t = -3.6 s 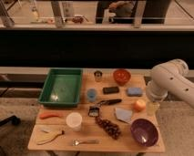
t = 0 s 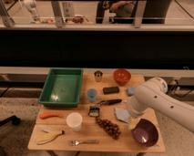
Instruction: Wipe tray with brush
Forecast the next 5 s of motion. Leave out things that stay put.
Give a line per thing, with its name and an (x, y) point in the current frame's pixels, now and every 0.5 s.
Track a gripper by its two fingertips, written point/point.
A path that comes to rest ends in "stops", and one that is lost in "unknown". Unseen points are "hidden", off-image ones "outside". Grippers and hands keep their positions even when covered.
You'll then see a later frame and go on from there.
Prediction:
robot gripper: (131, 130)/(133, 126) (121, 131)/(123, 127) (120, 128)/(122, 124) (119, 119)/(120, 115) (117, 118)/(118, 114) (115, 117)/(117, 112) (114, 116)/(115, 111) (112, 114)/(113, 109) (110, 113)/(111, 107) (109, 112)/(110, 106) (112, 111)/(113, 103)

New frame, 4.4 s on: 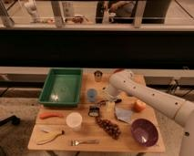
black-handled brush: (102, 106) (102, 106) (102, 106) (102, 106) (102, 106) (103, 104) (102, 105) (101, 105) (100, 104) (97, 102) (93, 99)
robot gripper: (109, 112)/(109, 106) (111, 111)/(112, 104) (113, 109)/(114, 101) (113, 109)/(114, 101) (112, 109)/(114, 102) (112, 105)/(113, 101) (110, 105)/(110, 101) (110, 103)/(108, 99) (110, 101)/(107, 96) (106, 98)/(103, 93) (102, 95)/(99, 90)

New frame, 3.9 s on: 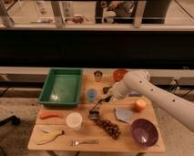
black-handled brush: (101, 104) (97, 102) (94, 100) (90, 98) (86, 95) (82, 93) (78, 91) (77, 90) (77, 90) stops
robot gripper: (110, 101)/(107, 97) (106, 99)/(103, 94) (103, 96)/(99, 91) (99, 93)/(96, 88) (95, 90)/(92, 85) (91, 88)/(88, 83) (87, 85)/(84, 80) (86, 84)/(82, 79) (85, 84)/(81, 79) (84, 84)/(80, 79) (83, 85)/(80, 79)

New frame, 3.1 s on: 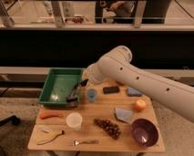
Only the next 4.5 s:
black-handled brush: (78, 90) (77, 90) (77, 90) (76, 90) (75, 90) (75, 90) (74, 89) stops
robot gripper: (86, 84)/(83, 79) (85, 84)/(82, 79) (84, 84)/(81, 79) (84, 84)/(80, 79) (83, 85)/(79, 79) (82, 85)/(78, 79) (81, 85)/(78, 79) (80, 85)/(77, 79) stops

